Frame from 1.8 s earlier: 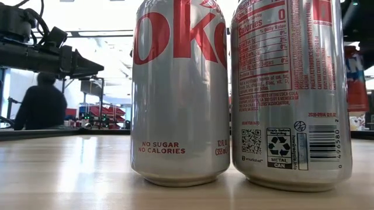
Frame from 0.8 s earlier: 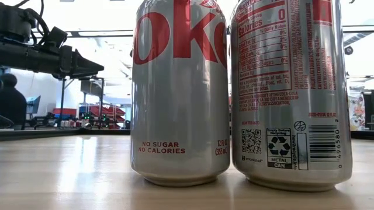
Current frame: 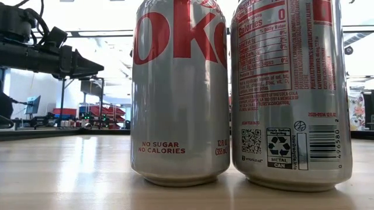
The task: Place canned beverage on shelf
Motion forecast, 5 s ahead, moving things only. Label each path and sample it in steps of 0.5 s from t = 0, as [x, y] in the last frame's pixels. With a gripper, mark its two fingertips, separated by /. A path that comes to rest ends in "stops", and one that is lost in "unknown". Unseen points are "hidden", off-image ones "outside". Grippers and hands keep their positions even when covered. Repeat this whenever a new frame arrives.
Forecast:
robot's right gripper: [269, 95]/[289, 94] [273, 97]/[292, 96] [273, 99]/[291, 98] [275, 103]/[293, 103] [274, 103]/[291, 103] [274, 104]/[292, 104] [273, 105]/[292, 104] [271, 107]/[292, 106] [273, 107]/[297, 105] [288, 93]/[319, 93] [315, 72]/[356, 71]

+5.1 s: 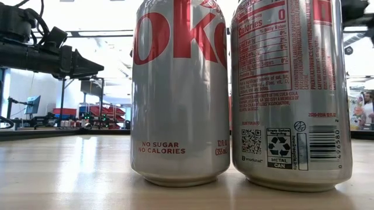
robot's right gripper: [325, 68]/[369, 66] outside outside outside outside outside outside outside outside outside outside

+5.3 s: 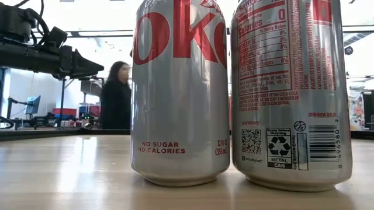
robot's right gripper: outside outside [369, 70]/outside [354, 76]/outside [366, 96]/outside [370, 95]/outside [362, 90]/outside [358, 89]/outside [360, 90]/outside [359, 90]/outside outside

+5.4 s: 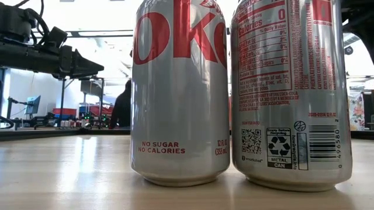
red soda can: hidden hidden hidden hidden hidden hidden [373, 105] [372, 105] [364, 85] hidden hidden
robot's right gripper: outside [368, 92]/outside [371, 90]/outside outside outside [354, 100]/outside [352, 97]/outside [352, 93]/outside [327, 81]/[371, 82] [274, 80]/[307, 80] [256, 89]/[280, 88]

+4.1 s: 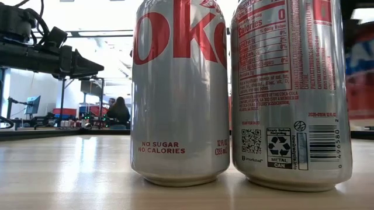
robot's right gripper: [319, 78]/[361, 79] [268, 84]/[298, 83] [256, 90]/[280, 89] [252, 91]/[273, 91] [245, 95]/[265, 95] [238, 100]/[258, 100] [236, 100]/[261, 99] [237, 87]/[263, 87] [235, 89]/[261, 90] [235, 94]/[261, 95] [237, 96]/[260, 98]

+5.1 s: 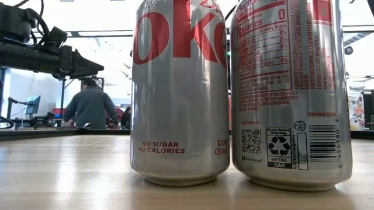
robot's right gripper: [239, 97]/[259, 98] [239, 97]/[259, 98] [259, 97]/[280, 97] [272, 98]/[294, 98] [280, 99]/[302, 99] [284, 100]/[306, 99] [285, 100]/[307, 100] [283, 100]/[305, 101] [284, 100]/[306, 101] [285, 101]/[308, 101] [283, 104]/[310, 102]

